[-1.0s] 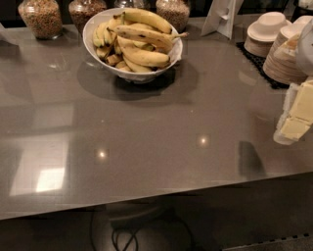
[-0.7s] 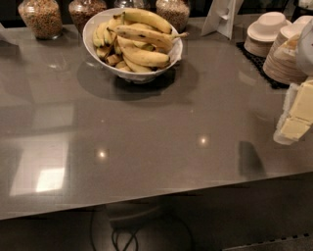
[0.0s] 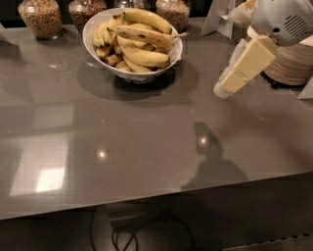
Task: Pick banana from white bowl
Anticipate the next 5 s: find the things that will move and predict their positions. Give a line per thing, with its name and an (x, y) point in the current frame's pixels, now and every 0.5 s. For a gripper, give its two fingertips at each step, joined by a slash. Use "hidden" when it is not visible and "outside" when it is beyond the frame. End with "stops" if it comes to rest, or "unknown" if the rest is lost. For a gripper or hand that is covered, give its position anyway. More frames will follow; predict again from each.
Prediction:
robot gripper: (220, 93)/(231, 16) (190, 66)/(201, 8) (159, 40)/(171, 0) (157, 42)/(168, 0) (149, 44)/(157, 0) (138, 38)/(143, 4) (133, 38)/(136, 9) (129, 43)/(133, 13) (129, 45)/(133, 17) (135, 45)/(139, 22) (136, 42)/(143, 25)

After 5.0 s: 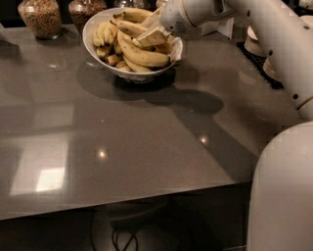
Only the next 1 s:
brown-spotted yellow banana: (145, 34) (148, 28) (151, 17)
robot gripper: (136, 42)/(143, 25) (142, 35)/(147, 19) (145, 23)/(149, 5)

